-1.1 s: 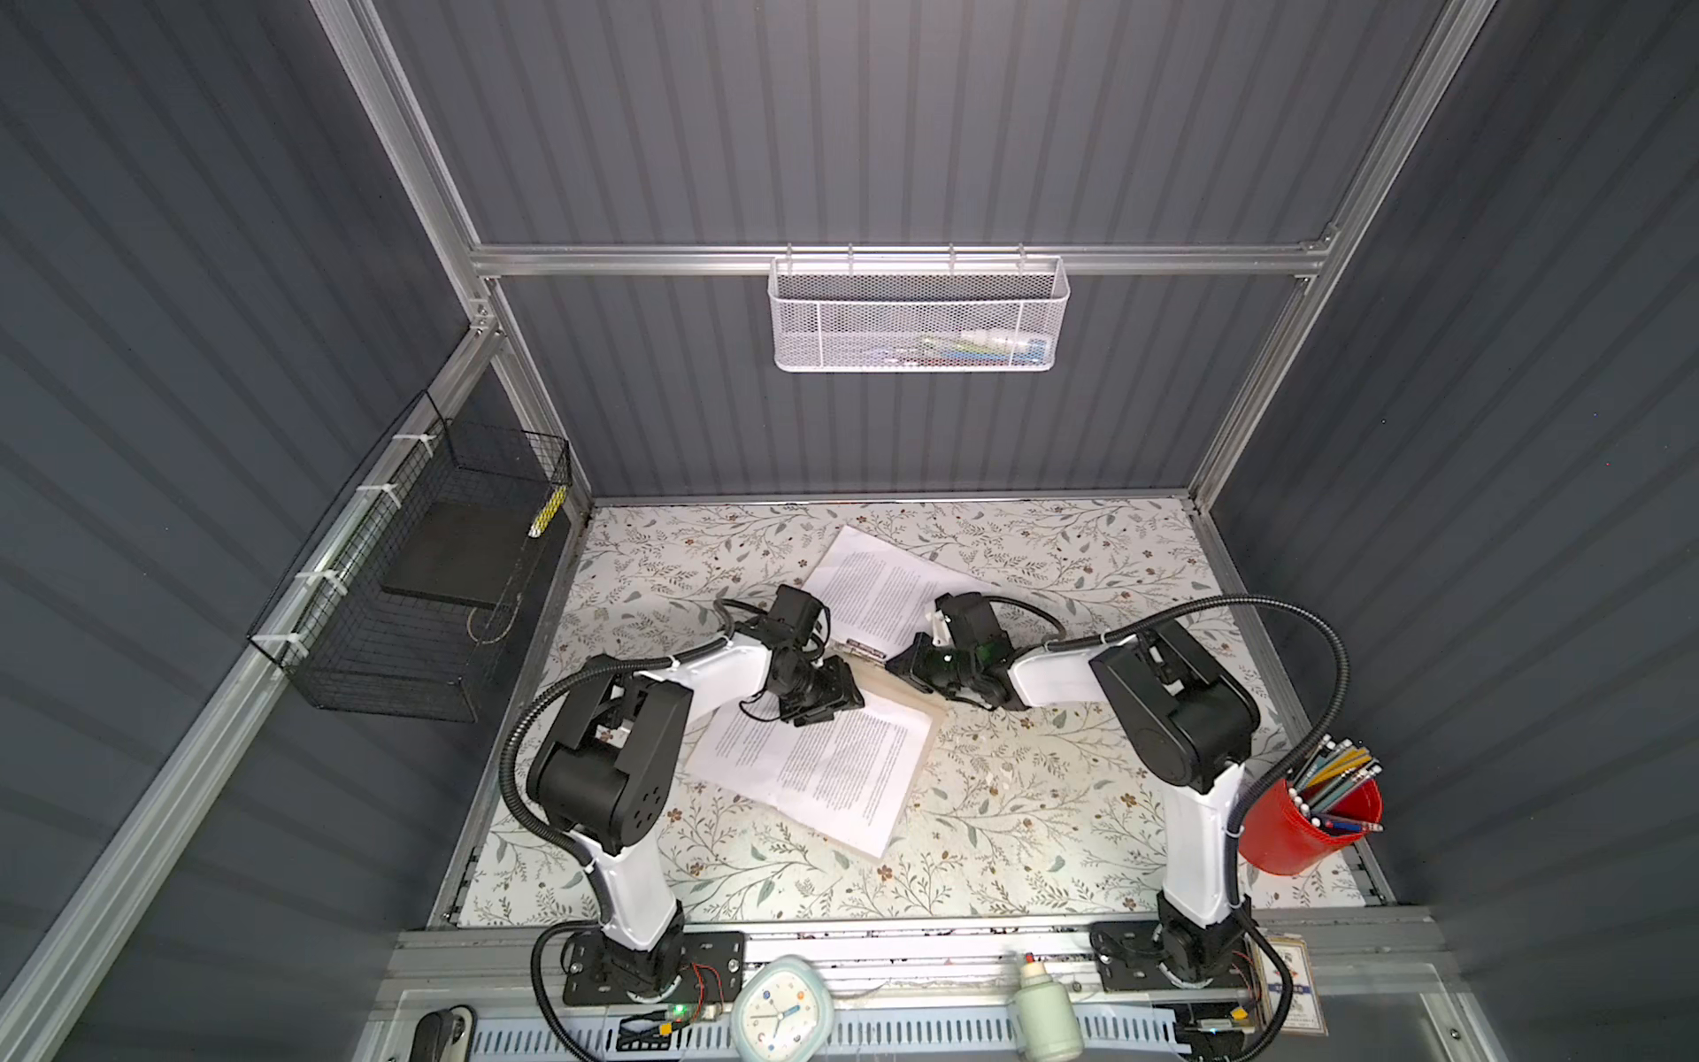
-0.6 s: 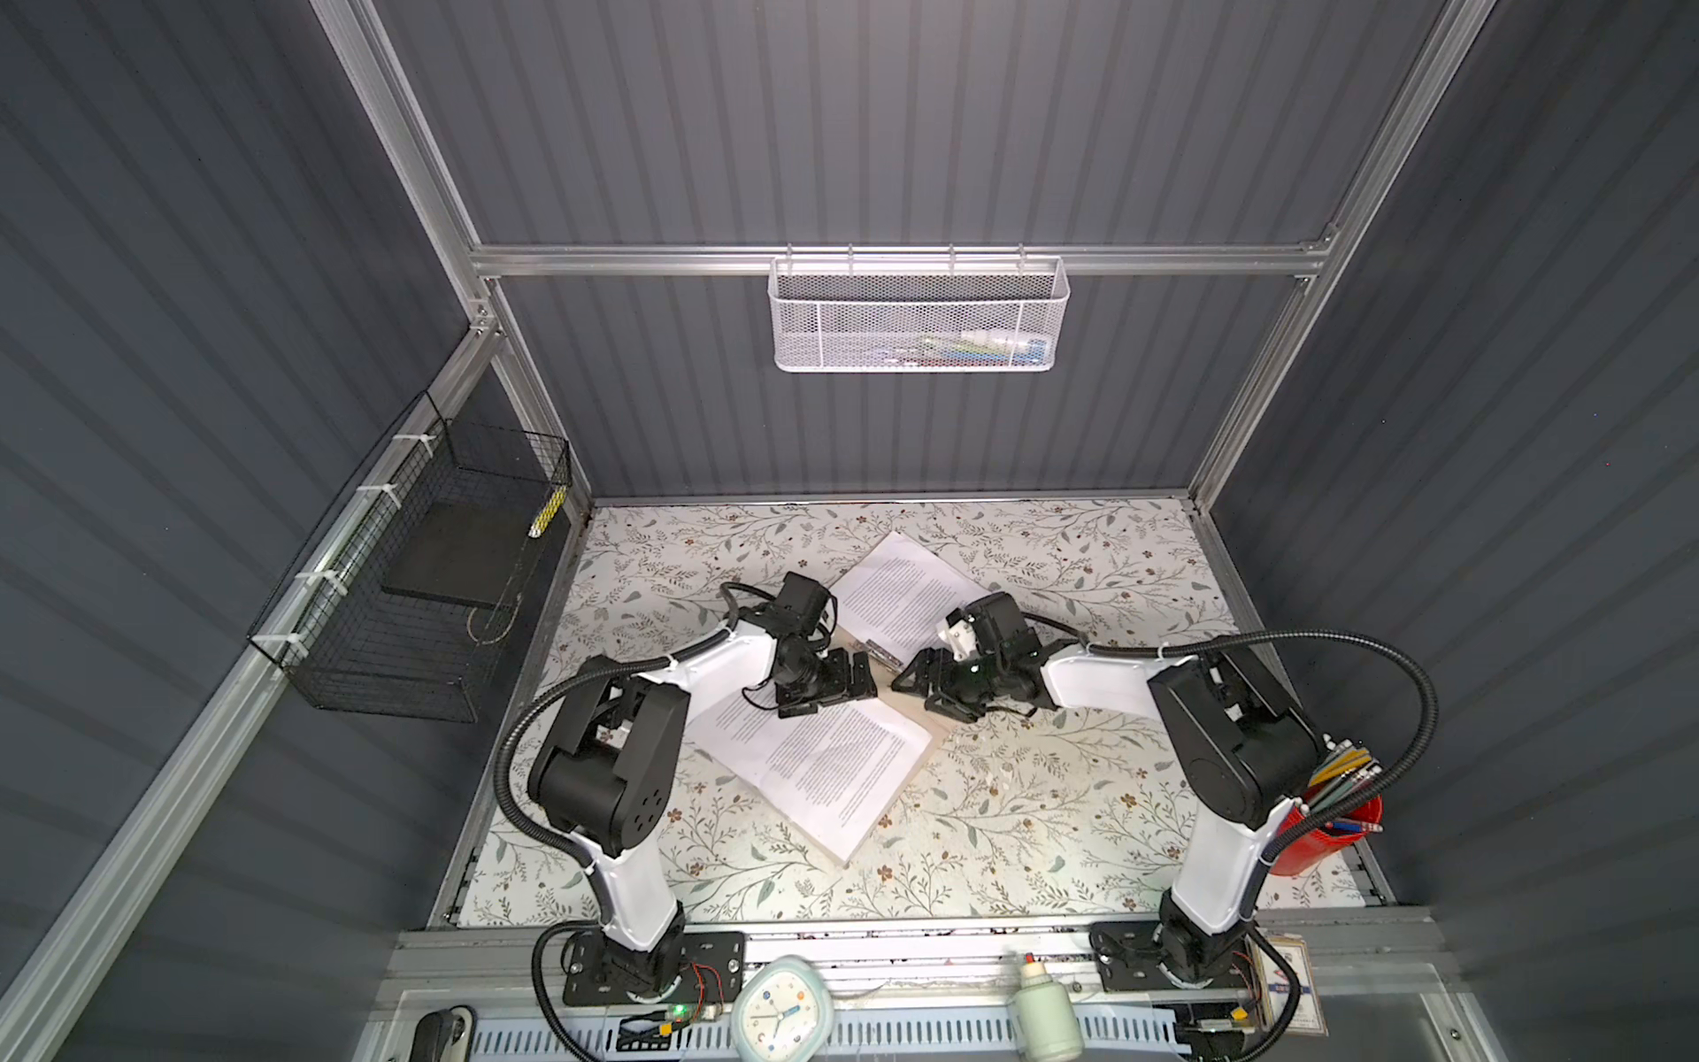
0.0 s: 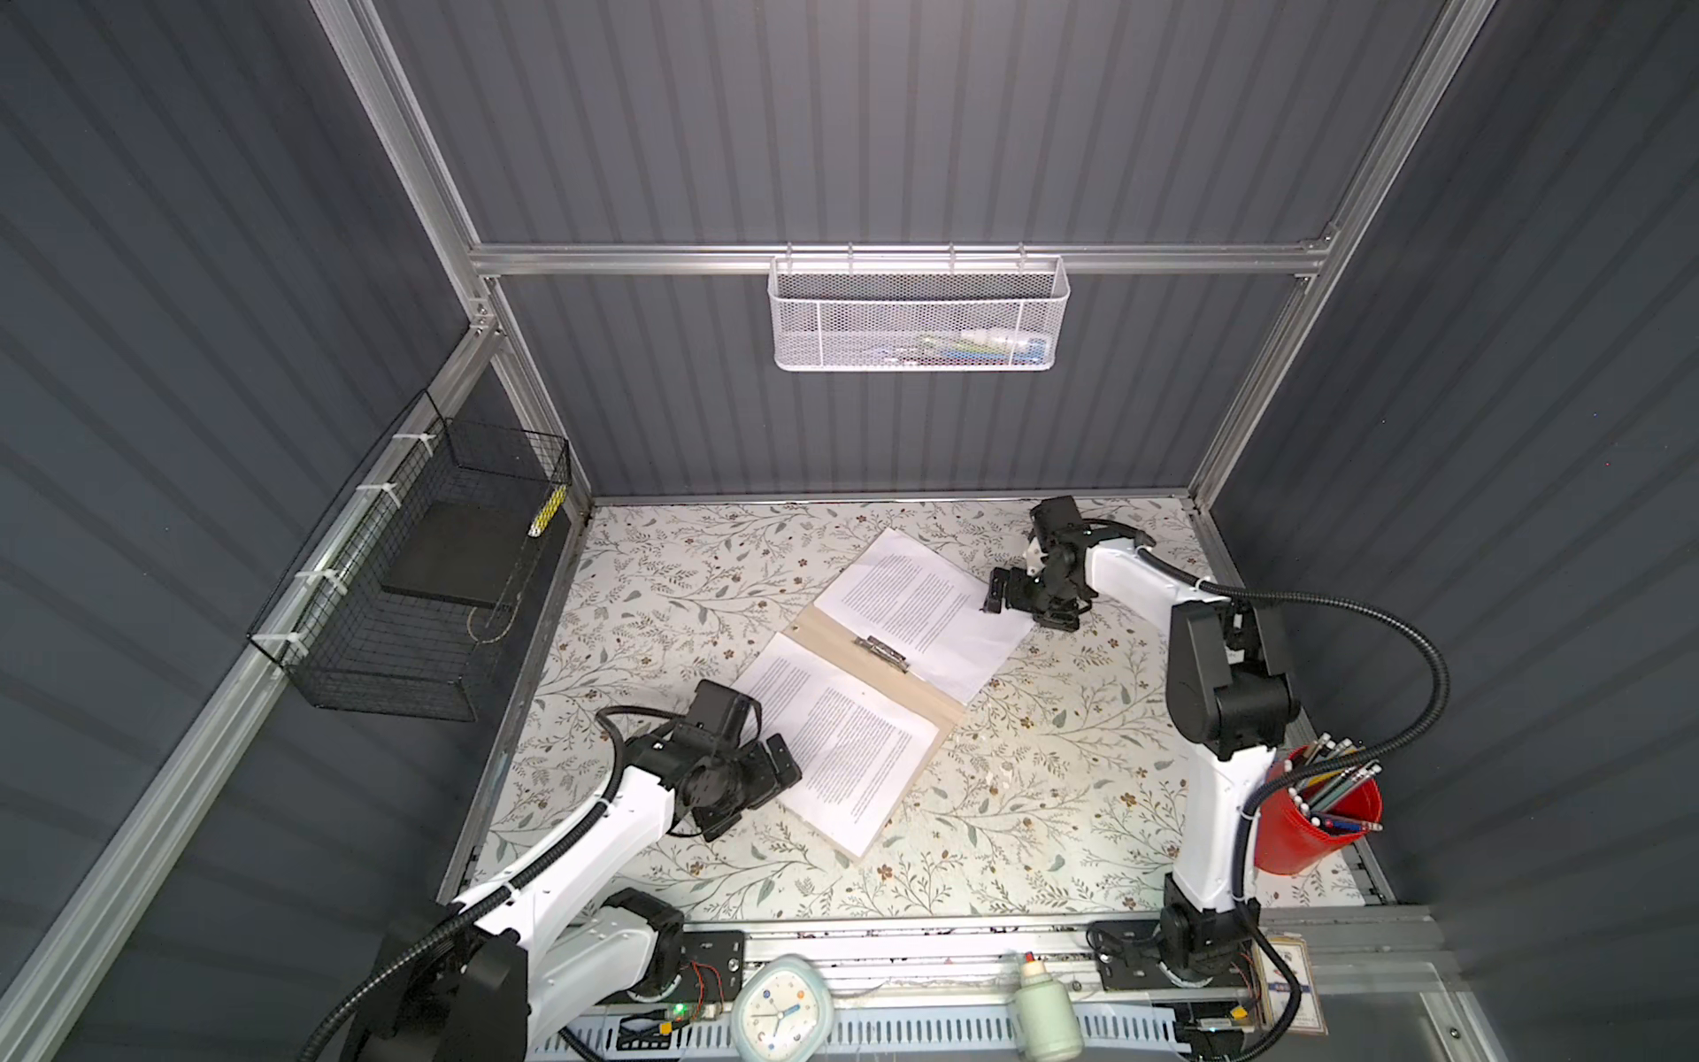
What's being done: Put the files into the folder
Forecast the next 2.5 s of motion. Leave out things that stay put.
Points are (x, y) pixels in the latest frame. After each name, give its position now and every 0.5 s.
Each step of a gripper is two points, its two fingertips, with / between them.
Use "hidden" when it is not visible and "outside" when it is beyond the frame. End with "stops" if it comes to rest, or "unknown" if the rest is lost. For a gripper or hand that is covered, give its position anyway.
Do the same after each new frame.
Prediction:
tan folder with printed pages: (876, 674) (876, 671) (887, 662) (916, 645) stops
robot's left gripper: (741, 812)/(797, 773) (763, 785)/(807, 740) (765, 719)/(813, 686) (895, 601)/(948, 592) (807, 582)/(864, 568) (625, 664)/(689, 643)
robot's right gripper: (987, 606)/(1039, 619) (987, 577)/(1032, 595) (978, 611)/(1017, 630) (957, 656)/(1003, 681) (1127, 586)/(1183, 621) (1124, 633)/(1186, 650)

